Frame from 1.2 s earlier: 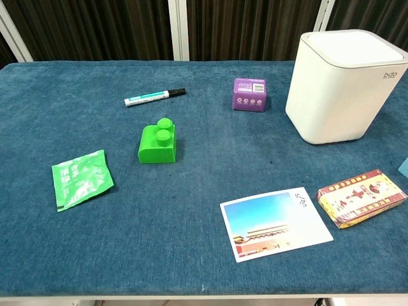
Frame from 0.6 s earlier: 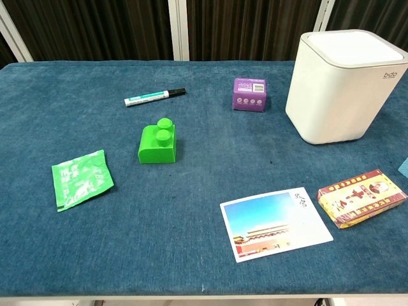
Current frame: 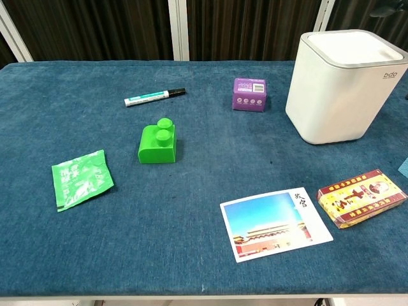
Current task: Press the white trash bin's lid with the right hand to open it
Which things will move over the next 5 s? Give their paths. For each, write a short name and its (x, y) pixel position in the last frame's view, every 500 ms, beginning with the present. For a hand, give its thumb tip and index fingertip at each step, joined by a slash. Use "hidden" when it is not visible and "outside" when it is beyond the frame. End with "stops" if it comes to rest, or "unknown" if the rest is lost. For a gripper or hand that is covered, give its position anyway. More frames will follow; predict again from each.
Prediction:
white trash bin lid: (354, 48) (354, 48) (353, 47) (362, 31) (343, 21) stops
light blue sponge: (405, 168) (405, 168) (405, 168) (405, 168) (405, 168) (405, 168) (406, 165) (407, 161) (402, 20) hidden hidden
black robot hand: (405, 98)/(371, 15) (390, 105)/(364, 45) (389, 115)/(362, 52) (404, 92)/(374, 13) outside outside (407, 172)/(395, 129) outside (405, 46)/(405, 3) (385, 57)/(395, 1) outside

